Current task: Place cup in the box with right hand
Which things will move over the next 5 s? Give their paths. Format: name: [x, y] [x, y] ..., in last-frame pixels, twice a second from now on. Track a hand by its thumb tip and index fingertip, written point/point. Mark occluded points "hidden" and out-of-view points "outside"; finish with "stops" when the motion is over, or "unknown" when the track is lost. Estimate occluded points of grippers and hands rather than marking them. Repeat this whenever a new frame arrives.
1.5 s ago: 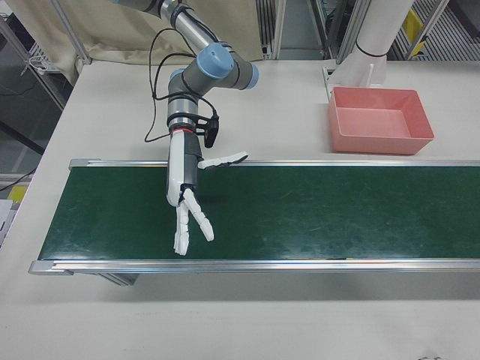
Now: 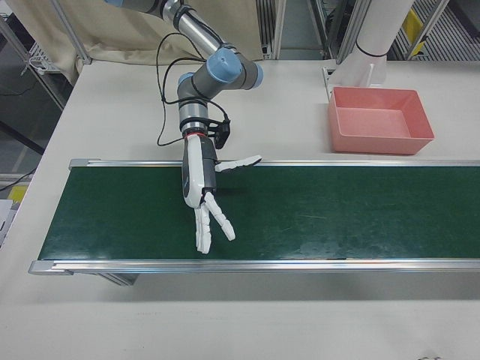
blue plastic cup: hidden hidden hidden hidden [458, 196] [410, 195] [363, 194] [323, 188] [282, 182] [273, 165] [321, 132]
robot hand: [260, 158]/[233, 238] [266, 158]/[239, 238] [271, 157]/[246, 237] [276, 157]/[253, 237] [281, 156]/[260, 237] [282, 154]/[262, 235] [283, 152]/[264, 232] [281, 158]/[266, 224] [278, 164]/[267, 215] [290, 154]/[288, 196] [330, 118]/[340, 159]

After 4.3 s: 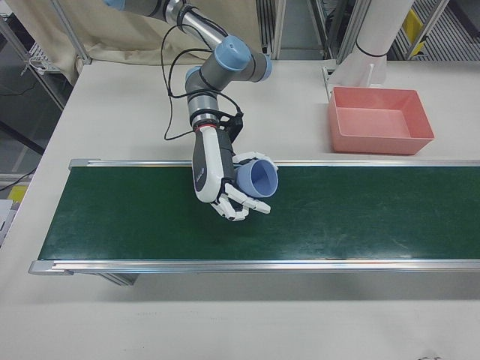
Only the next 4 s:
blue plastic cup: [256, 178] [304, 144] [351, 110] [382, 87] [382, 90] [369, 106] [356, 122] [351, 129] [351, 129]
robot hand: [276, 168]/[269, 210] [315, 131]/[321, 173] [355, 94]/[373, 135] [383, 71]/[404, 107] [385, 66]/[405, 105] [375, 67]/[396, 118] [365, 68]/[387, 131] [288, 76]/[284, 155] [179, 87]/[135, 183]

